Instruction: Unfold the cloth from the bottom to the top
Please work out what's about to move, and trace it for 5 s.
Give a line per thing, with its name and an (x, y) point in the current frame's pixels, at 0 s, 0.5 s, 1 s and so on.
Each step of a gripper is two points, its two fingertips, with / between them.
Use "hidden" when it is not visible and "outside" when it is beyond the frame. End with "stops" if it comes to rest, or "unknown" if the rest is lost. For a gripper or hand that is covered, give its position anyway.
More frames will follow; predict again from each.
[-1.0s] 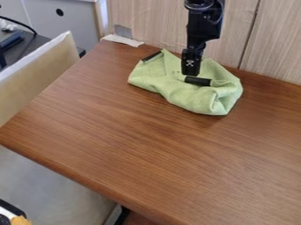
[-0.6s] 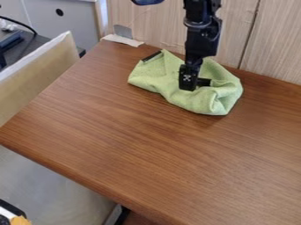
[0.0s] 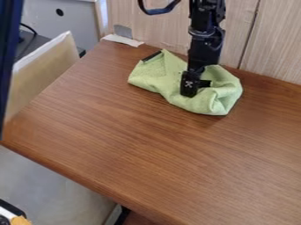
green cloth with black tape: (188, 84) (188, 84) (188, 83) (188, 83) (187, 84) (186, 87) (179, 90) (172, 97) (169, 101) stops
black robot gripper: (188, 96)/(193, 85) (193, 90)/(199, 81) (194, 89)/(198, 82) (195, 87)/(197, 83) (177, 90)/(179, 87) (154, 94)/(157, 91) (131, 114)/(134, 111) (125, 133)/(129, 129) (125, 140)/(132, 131) (127, 138)/(134, 127) (140, 123)/(146, 113)

